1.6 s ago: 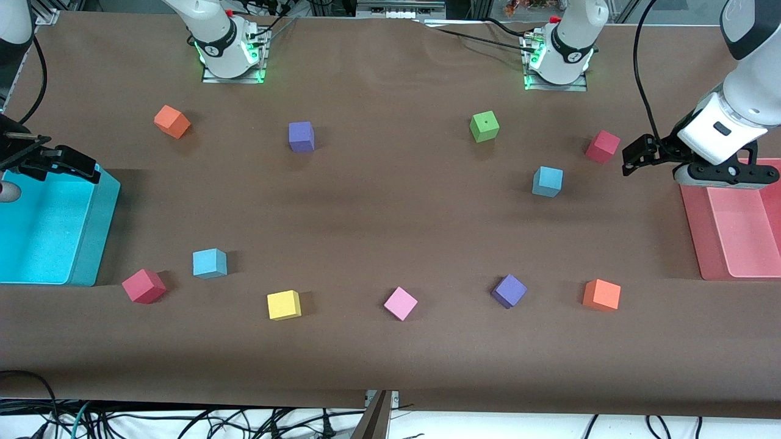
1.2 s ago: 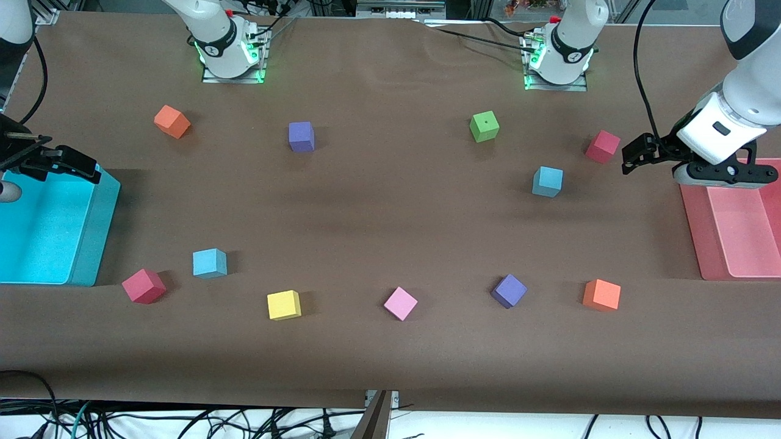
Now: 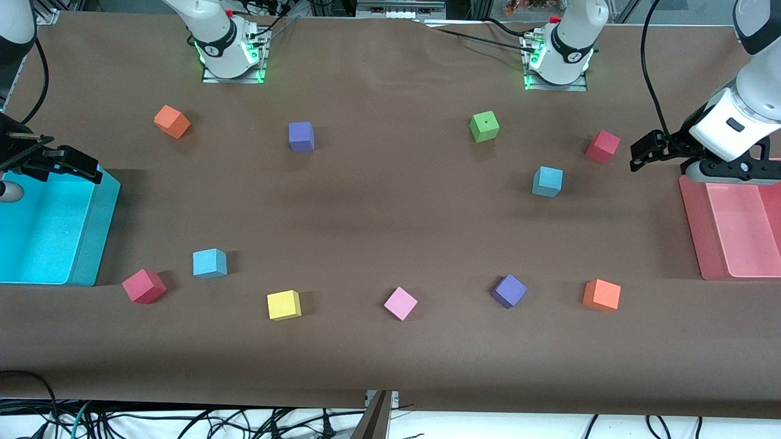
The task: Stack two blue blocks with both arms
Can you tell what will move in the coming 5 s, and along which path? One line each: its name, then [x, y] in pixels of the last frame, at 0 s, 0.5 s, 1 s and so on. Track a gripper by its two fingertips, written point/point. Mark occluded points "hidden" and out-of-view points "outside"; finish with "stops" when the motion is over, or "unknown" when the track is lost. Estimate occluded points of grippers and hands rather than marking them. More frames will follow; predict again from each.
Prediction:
light blue block: [210, 263] [210, 263] [210, 263] [210, 263] [210, 263] [210, 263] [210, 263] [220, 264] [279, 252] [347, 235] [392, 217]
robot's right gripper: [49, 177]/[98, 179] [49, 177]/[98, 179] [59, 181]/[106, 183] [111, 217]/[153, 216] [162, 250]/[200, 248] [184, 268]/[217, 264] [191, 268]/[221, 264] [199, 269]/[219, 266] [261, 259]/[282, 258] [336, 234]/[357, 235] [388, 216]/[407, 219]

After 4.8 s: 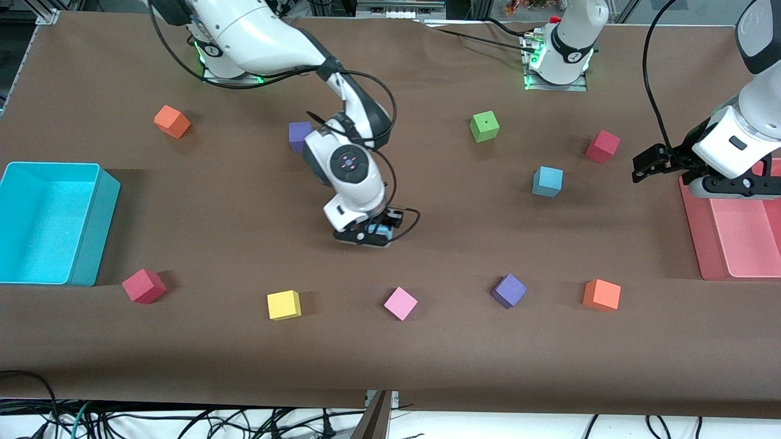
light blue block: [381, 227] [407, 206] [411, 200] stops
light blue block: [548, 182] [548, 182] [548, 182] [548, 182] [548, 182] [548, 182] [548, 182] [548, 182] [548, 182] [548, 182] [531, 178]
robot's left gripper: [635, 178]/[681, 179] [635, 178]/[681, 180] [634, 179]/[680, 181] [641, 181]/[686, 181] [639, 185]/[682, 184] [616, 177]/[655, 176] [567, 170]/[603, 173] [544, 172]/[577, 176] [535, 177]/[565, 181] [537, 181]/[557, 183] [538, 178]/[558, 181]
robot's right gripper: [370, 225]/[389, 228] [397, 207]/[416, 210] [395, 202]/[423, 204] [365, 221]/[398, 209] [350, 257]/[373, 229] [360, 263]/[375, 233] [367, 255]/[374, 223] [380, 243]/[383, 211] [382, 236]/[383, 204] [385, 233]/[386, 201] [391, 230]/[392, 199]

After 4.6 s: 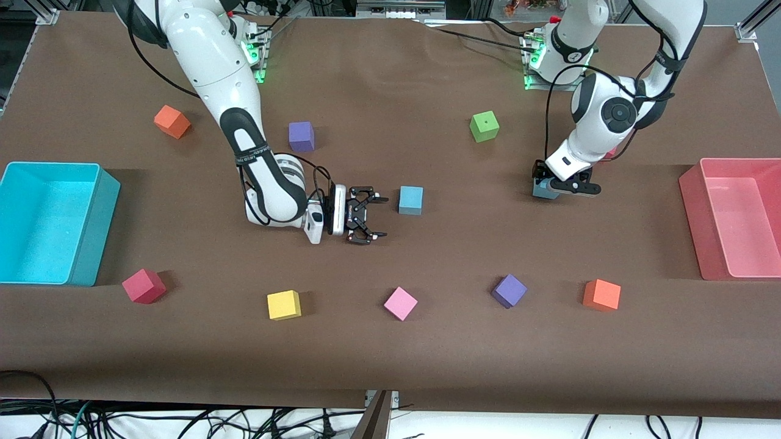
light blue block: [548, 182] [525, 177] [489, 175] [427, 182] [413, 187] stops
robot's left gripper: [538, 182]/[557, 185] [533, 175]/[553, 178] [483, 173]/[506, 174] [415, 175]/[437, 173] [407, 178]/[428, 176] [403, 183]/[424, 182] [402, 185]/[422, 184] [401, 190]/[421, 189] [395, 190]/[427, 187] [401, 174]/[436, 170] [450, 157]/[491, 153]
robot's right gripper: [386, 232]/[388, 201] [391, 230]/[392, 199] [391, 230]/[393, 198] [391, 230]/[393, 198] [391, 230]/[393, 198] [391, 230]/[393, 198] [391, 230]/[393, 198] [391, 230]/[393, 198] [391, 230]/[393, 198] [390, 231]/[392, 200] [372, 244]/[372, 212]

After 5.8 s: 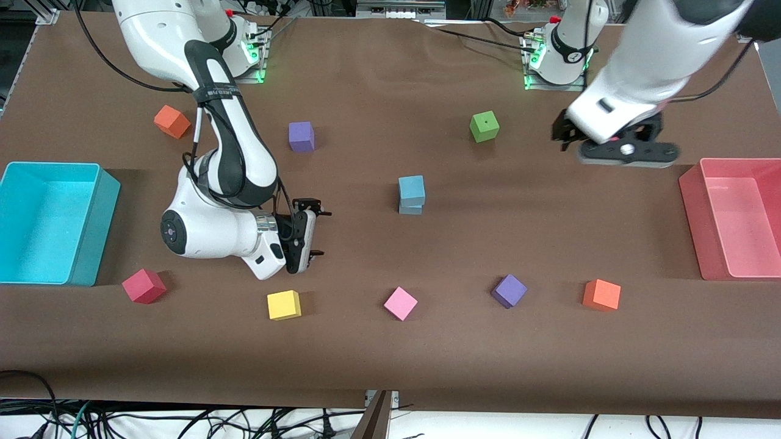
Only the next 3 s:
robot's left gripper: [564, 146]/[616, 148] [641, 131]/[694, 133] [639, 131]/[691, 133] stops
robot's right gripper: [320, 251]/[328, 215] [287, 259]/[313, 232] [238, 274]/[272, 249] [94, 271]/[143, 254] [34, 207]/[87, 199] [61, 176]/[111, 172] [62, 175]/[112, 172]

